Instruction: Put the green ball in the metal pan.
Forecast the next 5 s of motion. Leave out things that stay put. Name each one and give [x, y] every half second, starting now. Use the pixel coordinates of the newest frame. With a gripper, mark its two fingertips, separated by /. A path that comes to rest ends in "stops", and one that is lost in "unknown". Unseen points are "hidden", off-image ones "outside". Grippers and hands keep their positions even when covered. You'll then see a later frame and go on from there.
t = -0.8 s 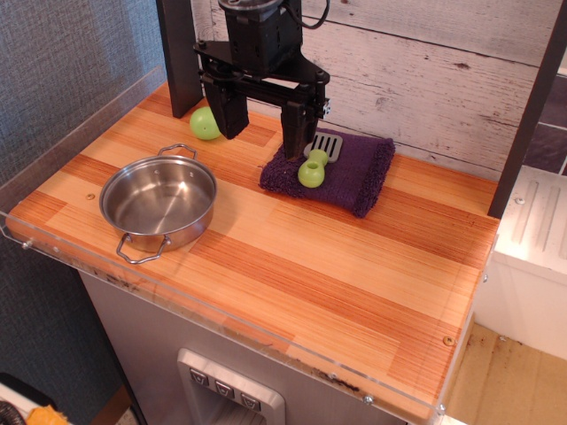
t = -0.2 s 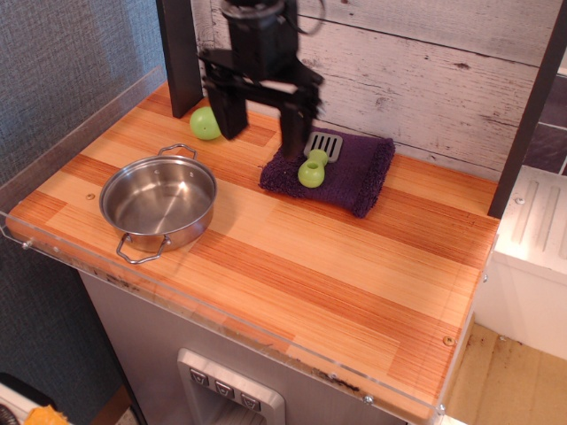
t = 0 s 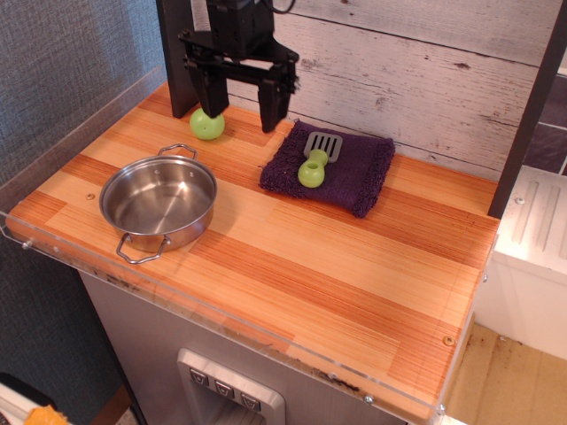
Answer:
green ball: [207, 123] [207, 123] [207, 123] [201, 122] [204, 120] [192, 153] [174, 179] [159, 197] [183, 200] [190, 193] [190, 195]
black robot gripper: [215, 115]/[268, 130] [203, 112]/[252, 126] [186, 113]/[233, 127] [176, 127]/[217, 137] [182, 130]/[220, 138] [167, 162]/[210, 174] [148, 190]/[194, 203] [127, 206]/[175, 217] [138, 187]/[197, 200] [159, 162]/[222, 175] [167, 156]/[231, 167]

